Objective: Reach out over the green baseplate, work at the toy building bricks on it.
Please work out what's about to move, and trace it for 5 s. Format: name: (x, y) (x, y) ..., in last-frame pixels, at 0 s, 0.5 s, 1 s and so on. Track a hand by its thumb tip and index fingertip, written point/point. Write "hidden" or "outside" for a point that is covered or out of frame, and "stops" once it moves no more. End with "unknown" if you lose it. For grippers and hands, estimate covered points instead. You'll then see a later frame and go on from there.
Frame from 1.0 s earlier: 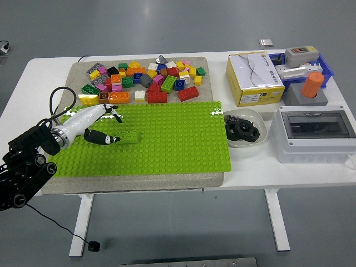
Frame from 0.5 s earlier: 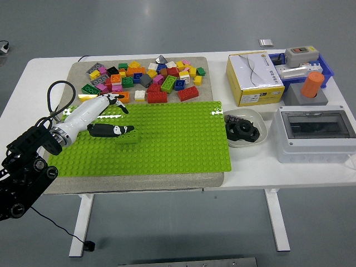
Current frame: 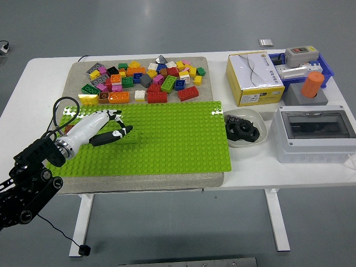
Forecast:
white and black robot hand: (132, 127)/(126, 132) (133, 131)/(127, 136) (135, 133)/(129, 137) (137, 134)/(131, 139) (136, 133)/(130, 137) (120, 113)/(115, 118) (74, 122)/(67, 110) (43, 132)/(47, 110) (58, 129)/(65, 113) (62, 130)/(68, 115) (67, 133)/(73, 119)

